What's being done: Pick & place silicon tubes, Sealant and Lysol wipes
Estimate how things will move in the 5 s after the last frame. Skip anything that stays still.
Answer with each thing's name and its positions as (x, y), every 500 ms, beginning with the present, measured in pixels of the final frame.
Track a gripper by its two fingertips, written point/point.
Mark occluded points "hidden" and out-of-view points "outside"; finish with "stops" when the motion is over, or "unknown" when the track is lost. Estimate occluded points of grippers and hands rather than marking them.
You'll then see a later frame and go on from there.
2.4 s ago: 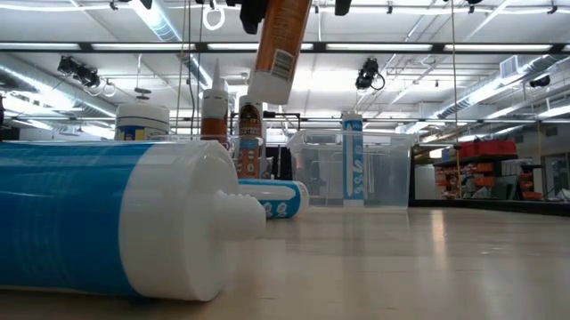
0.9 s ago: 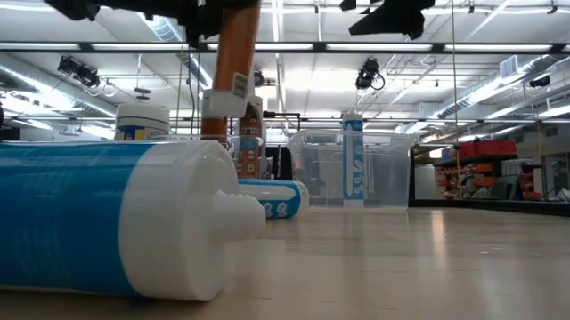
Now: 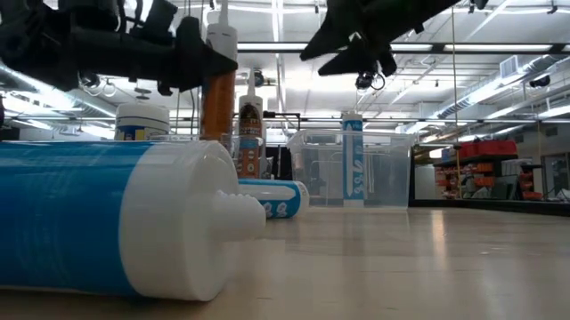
orange and white sealant tube: (219, 91) (228, 107) (230, 126) (230, 127) (229, 129) (229, 130) (229, 132) stops
robot's left gripper: (227, 73)/(237, 66) (233, 89)/(244, 83) (234, 107)/(246, 103) (234, 108)/(246, 103) (233, 110)/(246, 104) (232, 111)/(245, 105) (231, 117)/(244, 111) (232, 124)/(245, 118) (235, 122)/(249, 118) (233, 124)/(251, 118) (223, 97)/(243, 95)

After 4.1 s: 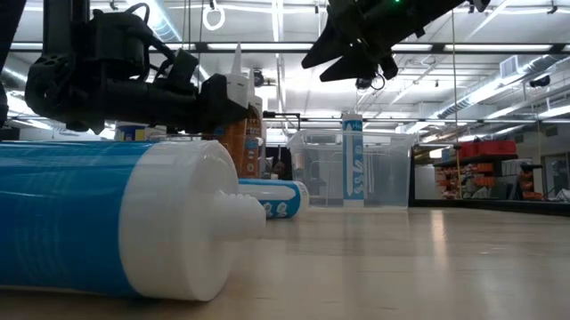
blue and white silicone tube: (239, 199) (239, 199) (239, 199) (239, 199) (239, 199) (239, 199) (240, 199) (242, 200) (244, 200) (258, 201) (272, 202)
robot's left gripper: (235, 122)/(250, 118) (231, 122)/(250, 118) (220, 91)/(240, 90) (198, 53)/(218, 55) (141, 29)/(150, 25) (125, 3)/outside (121, 8)/outside (121, 13)/(122, 0) stops
robot's right gripper: (303, 67)/(320, 79) (304, 67)/(320, 79) (302, 66)/(318, 79) (296, 60)/(308, 78) (295, 59)/(297, 75) (253, 128)/(250, 124) (228, 190)/(214, 171) (225, 203)/(212, 184) (196, 189)/(184, 174) (195, 222)/(185, 204) (195, 220)/(191, 208)

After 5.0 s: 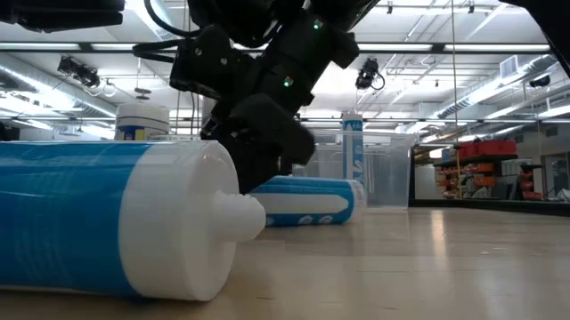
blue and white silicone tube: (272, 202) (335, 126) (398, 49) (423, 3) (391, 3) (359, 2) (335, 1) (317, 1) (300, 2) stops
robot's left gripper: (121, 17)/(122, 5) (121, 17)/(122, 6) (121, 17)/(122, 6) (121, 18)/(122, 5) (150, 5)/outside outside outside outside outside outside (311, 11)/outside
robot's right gripper: (195, 220)/(191, 208) (230, 96)/(225, 110) outside outside/(370, 0) outside outside outside outside outside outside outside

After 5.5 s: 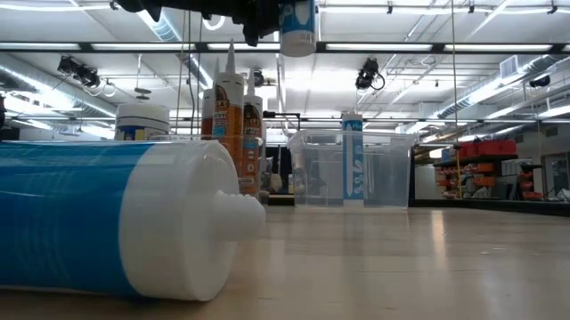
blue and white silicone tube: (297, 7) (296, 12) (330, 18) (327, 48) (318, 89) (313, 122) (315, 145) stops
robot's left gripper: (311, 14)/outside (307, 26)/(312, 9) (303, 31)/(311, 15) (290, 25)/(299, 10) (266, 28)/(274, 18) (246, 33)/(258, 26) (244, 32)/(257, 25) (244, 32)/(257, 25) stops
robot's right gripper: outside outside outside (315, 6)/(324, 14) (300, 67)/(310, 72) (296, 101)/(307, 104) (298, 111)/(309, 115) (298, 115)/(309, 118) (301, 120)/(312, 122) (298, 116)/(310, 118) (299, 110)/(310, 113)

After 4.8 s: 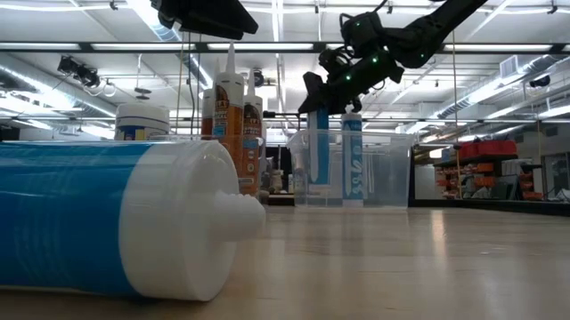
blue and white silicone tube: (318, 147) (317, 145) (317, 130) (328, 134) (333, 142) (325, 149) (321, 156) stops
robot's left gripper: (243, 35)/(255, 29) (242, 36)/(255, 31) (241, 38)/(254, 33) (241, 41)/(254, 37) (241, 41)/(253, 38) (241, 44)/(253, 41) (239, 47)/(251, 45) (239, 47)/(251, 45) (238, 48)/(250, 46) (236, 51)/(248, 50) (232, 58)/(243, 58)
robot's right gripper: (299, 111)/(310, 114) (298, 109)/(310, 112) (298, 91)/(309, 95) (309, 98)/(323, 101) (321, 109)/(336, 113) (309, 114)/(325, 116) (304, 128)/(319, 130) (301, 129)/(319, 131) (298, 129)/(321, 130) (291, 101)/(313, 101) (297, 58)/(317, 61)

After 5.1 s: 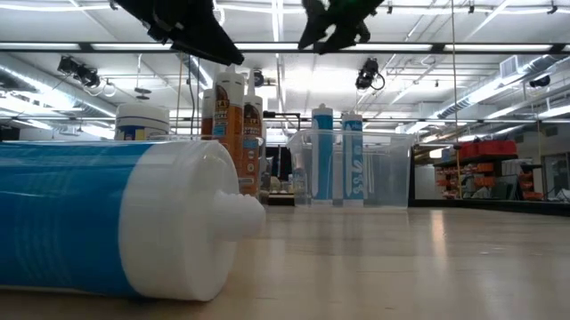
blue and white silicone tube: (107, 219) (107, 219) (107, 219) (107, 219) (103, 221) (107, 219) (114, 217) (119, 214) (133, 197) (158, 157) (174, 136)
robot's left gripper: (232, 61)/(241, 61) (180, 85)/(133, 66) (7, 93)/outside outside outside outside outside outside (15, 216)/outside (136, 108)/(117, 122) (131, 95)/(115, 109)
robot's right gripper: (299, 49)/(318, 54) (317, 7)/(322, 35) (337, 15)/(336, 52) (333, 28)/(333, 64) (328, 19)/(329, 59) (328, 19)/(329, 59) (329, 21)/(330, 60) (329, 21)/(331, 60) (328, 19)/(330, 59) (338, 39)/(343, 75) (337, 40)/(342, 75)

